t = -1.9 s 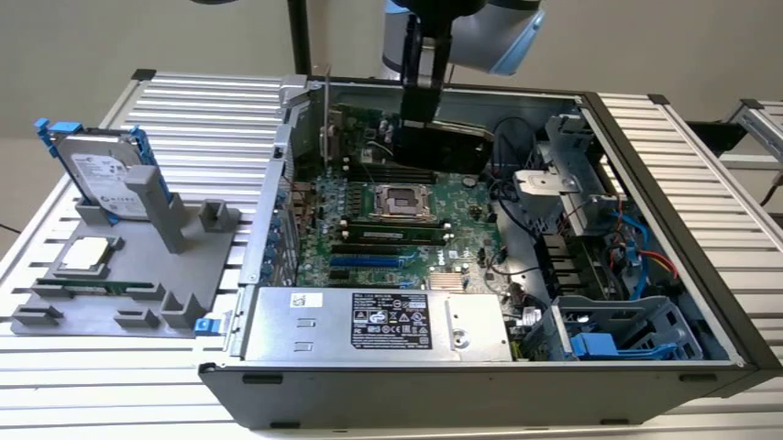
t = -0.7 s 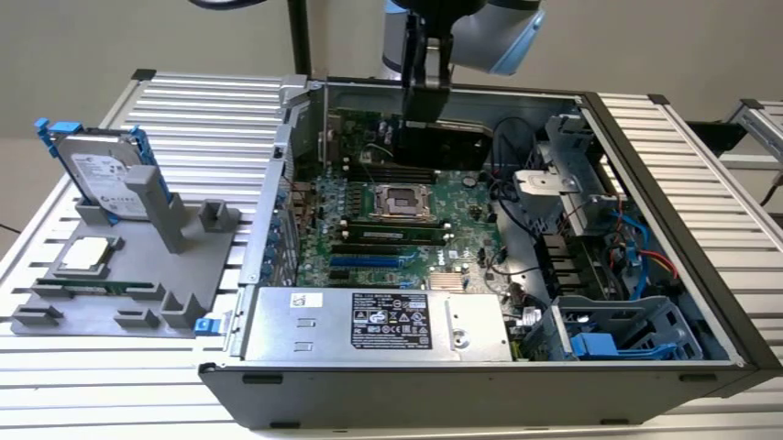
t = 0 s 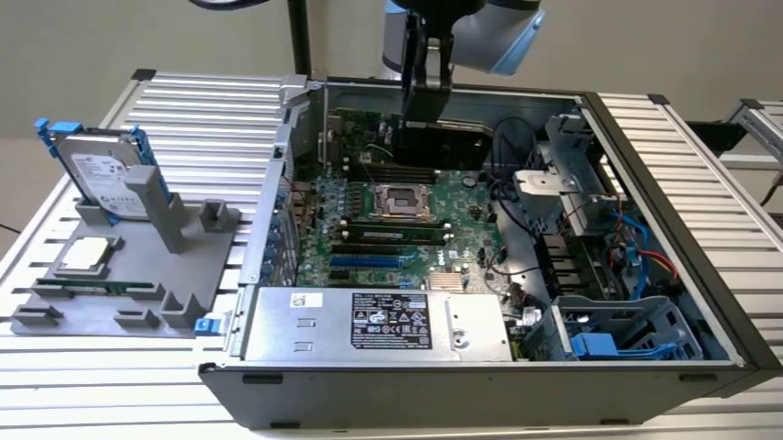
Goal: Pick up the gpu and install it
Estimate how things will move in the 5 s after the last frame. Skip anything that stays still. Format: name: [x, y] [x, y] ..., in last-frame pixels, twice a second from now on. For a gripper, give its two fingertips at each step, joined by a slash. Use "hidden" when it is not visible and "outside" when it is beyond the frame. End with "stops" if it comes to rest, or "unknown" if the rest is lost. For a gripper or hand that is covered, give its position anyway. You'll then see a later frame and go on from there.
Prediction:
graphics card with black cooler: [409, 141] [409, 143] [411, 146] [412, 150] [411, 151] stops
gripper: [410, 134]/[410, 134] [410, 135]/[410, 135] [414, 139]/[414, 139] [414, 144]/[414, 144] [414, 146]/[414, 146] stops

